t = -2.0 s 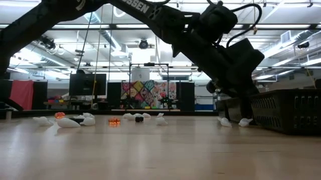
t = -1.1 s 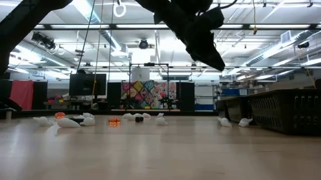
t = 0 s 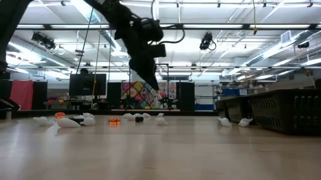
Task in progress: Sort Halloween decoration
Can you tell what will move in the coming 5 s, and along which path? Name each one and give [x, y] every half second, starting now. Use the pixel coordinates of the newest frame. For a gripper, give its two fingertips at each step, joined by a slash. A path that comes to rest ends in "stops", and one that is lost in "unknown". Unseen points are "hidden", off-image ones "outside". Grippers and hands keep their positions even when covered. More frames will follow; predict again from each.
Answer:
white ghost figurine: [146, 116] [146, 116] [146, 116] [146, 116] [147, 115] [149, 112] [160, 107] [186, 91] [216, 91] [230, 99] hidden
robot's left gripper: [157, 89]/[156, 89] [147, 105]/[147, 107] [147, 114]/[146, 118] [145, 117]/[145, 119] [144, 118]/[144, 118] [150, 112]/[150, 112] [157, 109]/[157, 110] [186, 85]/[187, 85] [225, 85]/[227, 85] [231, 103]/[233, 103] [227, 90]/[231, 89]

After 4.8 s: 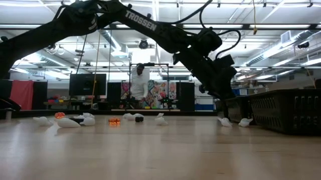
white ghost figurine: [130, 118] [130, 118] [130, 118] [130, 118] [130, 118] hidden hidden hidden [172, 98] [217, 90] hidden
robot's left gripper: [233, 101]/[237, 102] [214, 73]/[216, 72] [159, 80]/[159, 79] [130, 103]/[129, 105] [129, 116]/[127, 120] [133, 119]/[132, 122] [132, 121]/[132, 122] [140, 115]/[140, 116] [174, 99]/[175, 99] [222, 87]/[223, 86] [231, 97]/[234, 97]

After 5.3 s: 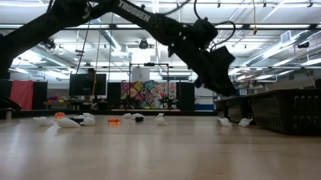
orange pumpkin decoration: [60, 116] [60, 116] [60, 116] [60, 116] [60, 116] hidden hidden hidden hidden hidden [146, 89]
white ghost figurine: [89, 116] [89, 116] [89, 116] [89, 116] [89, 116] [89, 116] [89, 116] [89, 116] [91, 117] [98, 117] [102, 117]
robot's left gripper: [229, 93]/[235, 92] [200, 82]/[202, 81] [115, 83]/[115, 82] [65, 95]/[63, 95] [59, 106]/[65, 106] [57, 117]/[60, 119] [57, 120]/[59, 122] [59, 120]/[60, 120] [87, 115]/[88, 115] [124, 102]/[126, 100] [182, 79]/[185, 75]

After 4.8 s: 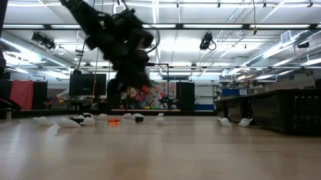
orange pumpkin decoration: [114, 120] [114, 120] [114, 120] [114, 120] [114, 120] [114, 120] [114, 120] [114, 120] [114, 120] [110, 121] [102, 122]
robot's left gripper: [149, 90]/[151, 87] [233, 78]/[236, 74] [252, 90]/[258, 85] [242, 74]/[251, 68] [246, 55]/[254, 50] [199, 62]/[198, 58] [125, 74]/[120, 71] [124, 111]/[120, 112] [116, 123]/[111, 125] [112, 130]/[110, 131] [113, 130]/[113, 130]

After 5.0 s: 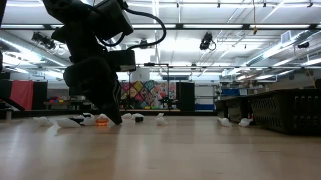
white ghost figurine: [68, 123] [68, 123] [68, 123] [68, 123] [68, 123] [71, 121] [100, 113] [158, 91] [211, 82] hidden hidden
robot's left gripper: [113, 130]/[113, 130] [106, 102]/[106, 101] [72, 101]/[67, 101] [70, 124]/[59, 128] [64, 134]/[60, 136] [65, 129]/[63, 130] [100, 116]/[100, 116] [165, 90]/[166, 89] [217, 80]/[218, 80] [233, 96]/[234, 96] [232, 99]/[238, 97]

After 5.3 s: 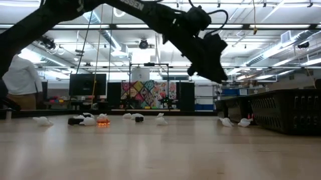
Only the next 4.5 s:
black bat decoration: [139, 119] [139, 119] [139, 119] [139, 119] [139, 119] [139, 119] [138, 119] [140, 118] [147, 111] [185, 79]
robot's left gripper: [222, 81]/[226, 79] [195, 87]/[196, 86] [173, 95]/[173, 94] [137, 100]/[137, 99] [140, 110]/[143, 110] [138, 126]/[140, 129] [137, 127]/[139, 129] [145, 122]/[145, 122] [153, 110]/[154, 110] [190, 86]/[190, 86]

